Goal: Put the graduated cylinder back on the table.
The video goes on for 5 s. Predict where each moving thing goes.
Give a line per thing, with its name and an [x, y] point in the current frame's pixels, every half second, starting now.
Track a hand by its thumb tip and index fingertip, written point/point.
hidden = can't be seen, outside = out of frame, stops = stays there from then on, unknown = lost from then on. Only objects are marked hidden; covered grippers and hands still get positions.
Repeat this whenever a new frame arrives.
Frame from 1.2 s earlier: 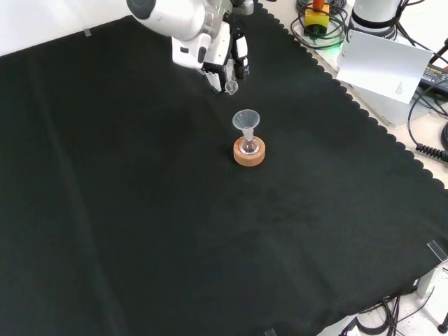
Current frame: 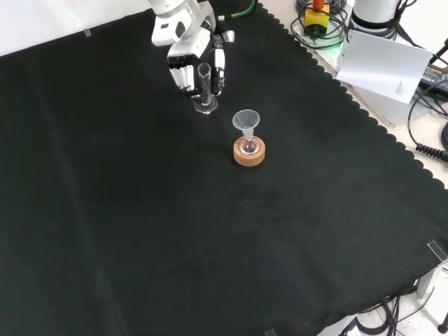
clear glass graduated cylinder: [205, 89] [200, 98] [195, 106] [189, 114] [184, 117] [184, 118] [186, 119] [186, 119] [182, 118] [177, 118] [175, 118]
white five-fingered robot hand: [216, 92]/[197, 96] [211, 101]/[192, 104] [205, 110]/[187, 112] [199, 118]/[181, 120] [194, 121]/[176, 122] [194, 122]/[176, 123] [196, 124]/[178, 125] [197, 124]/[179, 126] [192, 122]/[175, 124] [188, 116]/[167, 121] [187, 110]/[157, 114]

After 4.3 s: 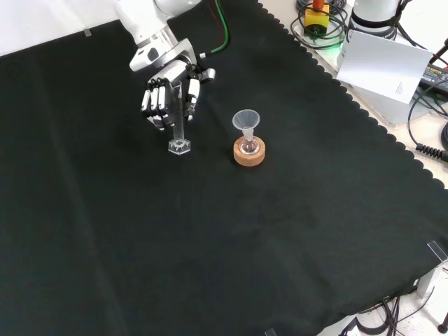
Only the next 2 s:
white five-fingered robot hand: [188, 119]/[171, 123] [188, 113]/[161, 117] [187, 106]/[151, 111] [186, 90]/[146, 90] [185, 74]/[141, 69]

